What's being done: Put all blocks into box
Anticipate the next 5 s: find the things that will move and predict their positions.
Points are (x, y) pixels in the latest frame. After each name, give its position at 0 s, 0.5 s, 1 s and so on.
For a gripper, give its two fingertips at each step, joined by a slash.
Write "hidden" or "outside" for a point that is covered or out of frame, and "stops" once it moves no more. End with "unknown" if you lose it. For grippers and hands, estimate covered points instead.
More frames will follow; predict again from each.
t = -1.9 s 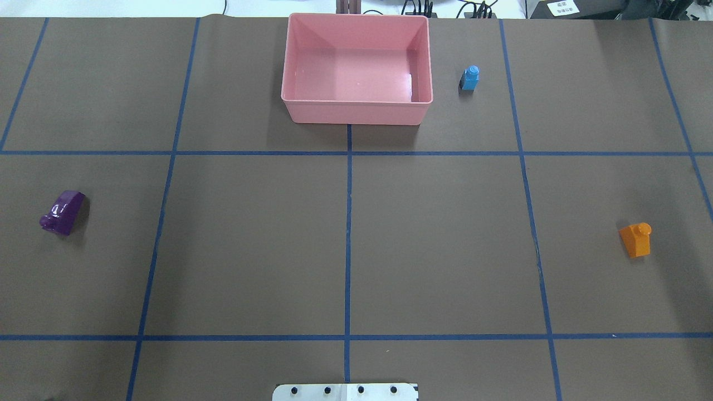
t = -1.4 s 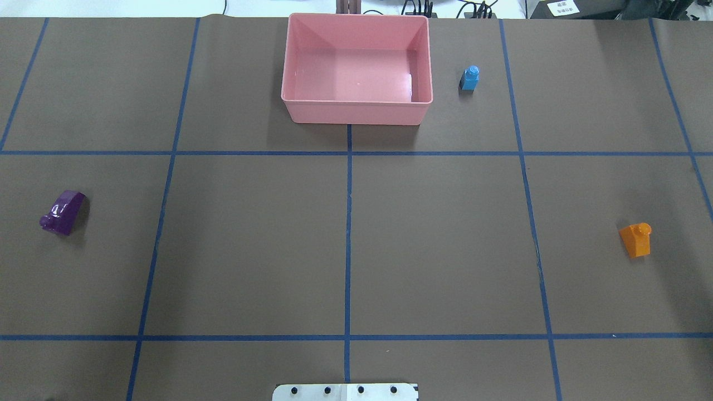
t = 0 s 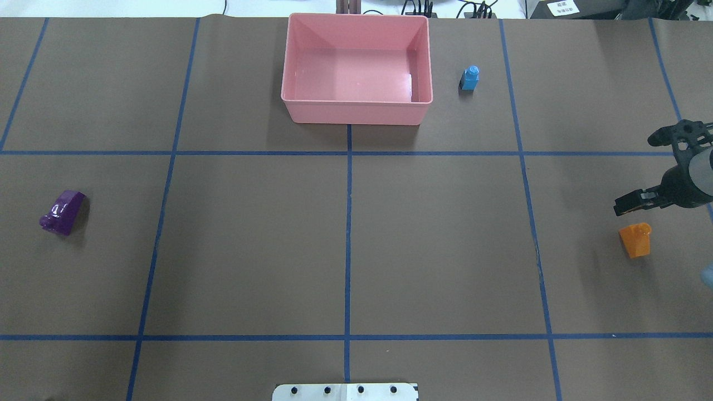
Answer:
orange block: (636, 239) (636, 239) (635, 239) (611, 223) (588, 207) (527, 160) (472, 109) (416, 55) hidden hidden (365, 88)
robot's right gripper: (617, 211)/(658, 204) (613, 226)/(650, 221) (616, 231)/(649, 227) (619, 228)/(633, 227) (591, 209)/(605, 207) (515, 151)/(530, 149) (442, 76)/(458, 76) (392, 34)/(408, 36) (368, 29)/(383, 31) (358, 47)/(377, 48) (351, 35)/(391, 38)

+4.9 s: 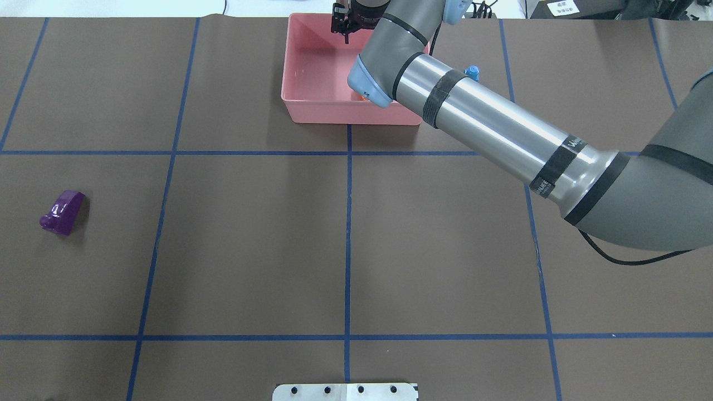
purple block: (64, 212) (64, 212) (64, 212) (64, 212) (64, 212) (64, 212) (64, 212) (76, 195) (110, 158) (213, 82) (275, 43)
robot's left gripper: outside outside outside outside outside/(29, 206) (30, 208)/(65, 217) (48, 214)/(64, 218) (58, 204)/(72, 207) (103, 154)/(119, 155) (198, 82)/(214, 79) (264, 45)/(280, 41)
robot's right gripper: (350, 41)/(388, 44) (367, 23)/(411, 25) (448, 43)/(493, 43) (559, 90)/(607, 83) (656, 137)/(706, 128) (677, 155)/outside (677, 156)/outside (675, 154)/outside (659, 141)/(705, 132) (625, 111)/(668, 104) (598, 90)/(638, 83)

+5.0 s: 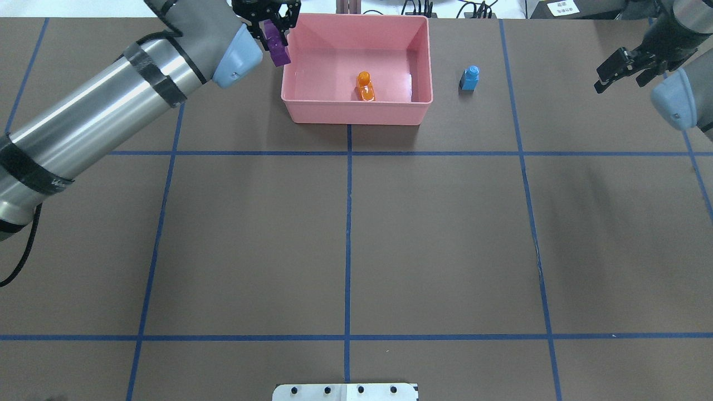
purple block: (275, 43) (305, 54) (311, 78) (312, 90) stops
small blue block: (470, 78) (470, 78) (470, 78) (470, 78) (470, 78) (470, 78) (470, 78) (470, 70) (466, 44) (419, 16) (393, 38)
robot's left gripper: (264, 45)/(280, 41) (299, 58)/(323, 51) (288, 51)/(330, 38) (190, 75)/(231, 68) (155, 88)/(196, 84) (154, 88)/(195, 84) (156, 90)/(197, 86) (157, 92)/(198, 88) (135, 97)/(176, 95) (34, 141)/(75, 149) outside/(3, 212)
robot's right gripper: (598, 90)/(638, 83) (580, 90)/(617, 84) (543, 70)/(581, 67) (492, 58)/(530, 58) (454, 61)/(489, 63) (447, 70)/(481, 71) (454, 80)/(483, 80) (463, 67)/(476, 67) (451, 20)/(465, 23) (410, 1)/(425, 6) (382, 19)/(413, 29)

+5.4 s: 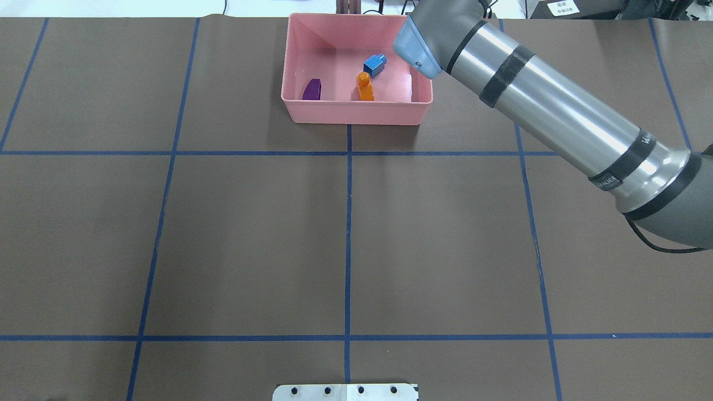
long blue block: hidden hidden hidden hidden hidden hidden hidden hidden (57, 395) (66, 366) (114, 272)
robot's left gripper: outside outside outside/(6, 377) outside outside outside outside outside outside (57, 349)/(71, 354) (108, 253)/(122, 255)
robot's right gripper: (388, 12)/(432, 21) (458, 44)/(506, 50) (572, 101)/(628, 100) (646, 139)/(705, 135) (663, 143)/outside (668, 149)/outside (676, 159)/outside (676, 160)/outside (674, 159)/outside (675, 160)/outside outside

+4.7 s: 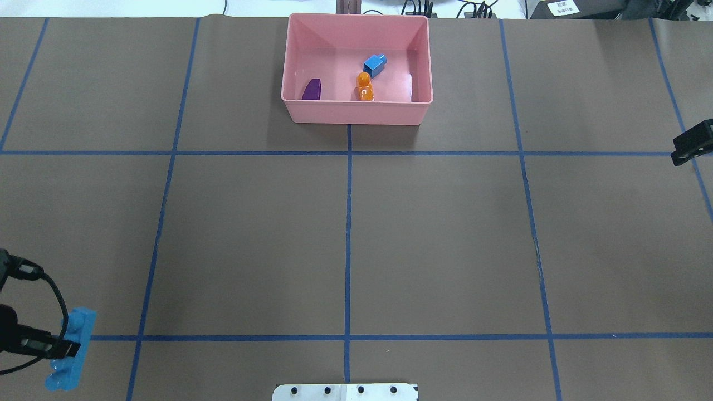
long blue block: (71, 349) (148, 210) (218, 119) (287, 34) (315, 20) (329, 47) (325, 80) hidden (324, 84) stops
robot's left gripper: (78, 306)/(91, 309) (134, 205)/(149, 204) (200, 92)/(215, 88) (272, 17)/(288, 10) (304, 1)/outside (318, 37)/(331, 32) (319, 57)/(350, 48) (304, 50)/(348, 40) (184, 58)/(231, 62) outside/(37, 70) outside
robot's right gripper: (687, 161)/outside outside outside outside outside outside outside outside outside outside outside

